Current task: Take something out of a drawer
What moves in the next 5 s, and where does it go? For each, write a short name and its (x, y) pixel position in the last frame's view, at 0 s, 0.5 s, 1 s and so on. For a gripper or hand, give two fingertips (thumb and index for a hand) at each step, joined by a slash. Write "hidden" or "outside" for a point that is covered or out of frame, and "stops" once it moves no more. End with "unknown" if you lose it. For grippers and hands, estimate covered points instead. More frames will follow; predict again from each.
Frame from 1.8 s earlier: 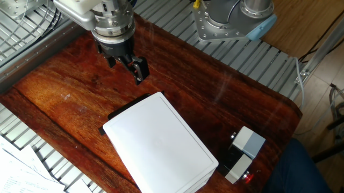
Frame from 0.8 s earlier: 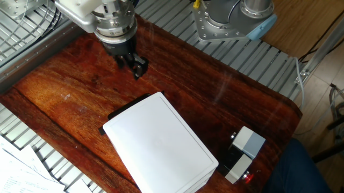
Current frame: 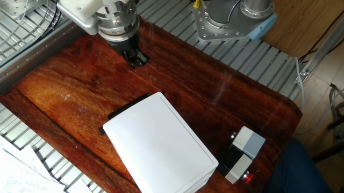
black two-finger gripper: (131, 68)/(134, 69) (120, 66)/(123, 67) (115, 69)/(118, 69) (113, 73)/(116, 72) (112, 76)/(115, 76) (113, 79)/(116, 80) (115, 85)/(117, 86) (117, 95)/(119, 96) (118, 103)/(121, 105) (118, 107)/(122, 109) (117, 106)/(122, 109)

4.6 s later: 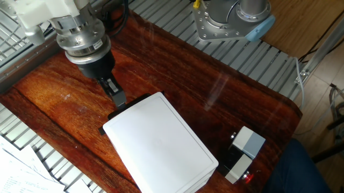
white drawer with black handle: (158, 144) (158, 144) (158, 144) (158, 144) (158, 144) (158, 144) (158, 144) (157, 143) (156, 141) (154, 139) (153, 136)
black two-finger gripper: (118, 107)/(122, 109) (117, 106)/(122, 108) (117, 107)/(122, 109) (117, 107)/(122, 109) (117, 107)/(122, 109) (118, 107)/(123, 109) (119, 109)/(123, 110) (119, 109)/(122, 110) (118, 107)/(121, 109) (117, 105)/(120, 106) (116, 101)/(119, 102)

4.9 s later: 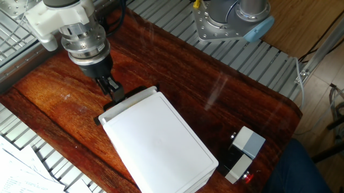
white drawer with black handle: (153, 137) (150, 133) (148, 130) (146, 126) (144, 123) (142, 118) (140, 114) (138, 112) stops
grey and yellow box with green button: hidden (133, 115) (131, 112) (129, 108) (128, 105) (125, 100) (123, 96) (122, 94) stops
black two-finger gripper: (116, 102)/(119, 103) (114, 97)/(118, 98) (114, 93)/(117, 94) (113, 89)/(116, 90) (113, 85)/(115, 85) (111, 80)/(114, 80) (110, 75)/(113, 76) (109, 72)/(112, 73) (108, 70)/(111, 71) (101, 64)/(112, 69) (93, 63)/(117, 68)

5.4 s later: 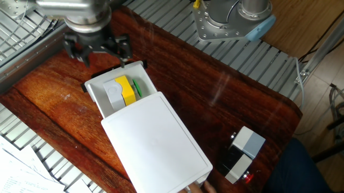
white drawer with black handle: (138, 110) (137, 109) (132, 106) (126, 102) (123, 100) (121, 99) stops
white plastic drawer cabinet: (157, 148) (156, 147) (150, 145) (144, 142) (140, 139) (137, 138) stops
grey and yellow box with green button: (121, 92) (121, 92) (117, 88) (112, 85) (109, 82) (108, 80) (107, 79) (107, 79) (106, 78) (109, 78) (113, 77)
black two-finger gripper: (88, 66)/(123, 66) (101, 85)/(134, 77) (95, 88)/(128, 78) (90, 91)/(122, 80) (88, 89)/(121, 77) (91, 85)/(122, 73) (91, 85)/(122, 72) (90, 85)/(121, 73) (90, 86)/(121, 74) (94, 86)/(122, 76) (98, 85)/(125, 75)
human hand: (180, 191)/(190, 183) (179, 191)/(183, 187) (172, 190)/(176, 182) (166, 188)/(168, 178) (161, 186)/(163, 175) (158, 185)/(160, 173) (157, 184)/(159, 172) stops

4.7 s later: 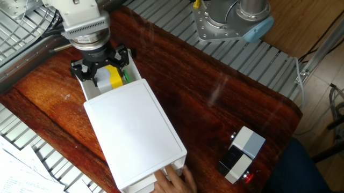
white drawer with black handle: (120, 97) (120, 97) (121, 96) (121, 96) (121, 96) (121, 96) (122, 97) (124, 99) (126, 103) (127, 107) (127, 107)
white plastic drawer cabinet: (135, 137) (135, 137) (135, 137) (135, 137) (135, 137) (135, 137) (137, 138) (139, 140) (142, 144) stops
grey and yellow box with green button: (110, 78) (114, 76) (112, 66) (108, 55) (94, 42) (85, 39) (81, 46) (90, 46) (106, 40) (113, 56) (111, 64)
black two-finger gripper: (96, 86)/(122, 77) (100, 84)/(126, 75) (96, 71)/(124, 62) (90, 57)/(120, 49) (77, 42)/(107, 34) (69, 39)/(98, 31) (68, 47)/(94, 37) (76, 48)/(103, 38) (91, 39)/(119, 35) (101, 59)/(125, 55) (98, 66)/(122, 62)
human hand: (156, 183)/(157, 171) (156, 183)/(157, 171) (156, 183)/(157, 171) (156, 182)/(158, 170) (156, 182)/(158, 170) (157, 182)/(158, 170) (159, 183)/(160, 172) (162, 186)/(163, 175) (167, 190)/(168, 179) stops

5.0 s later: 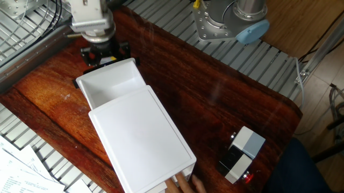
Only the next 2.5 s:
black two-finger gripper: (98, 66)/(122, 62) (95, 75)/(124, 67) (91, 72)/(117, 65) (96, 62)/(112, 59) (122, 49)/(128, 49) (137, 50)/(140, 50)
human hand: (167, 190)/(168, 179) (167, 190)/(168, 179) (167, 190)/(168, 179) (167, 190)/(169, 179) (164, 192)/(167, 181) (159, 190)/(164, 182)

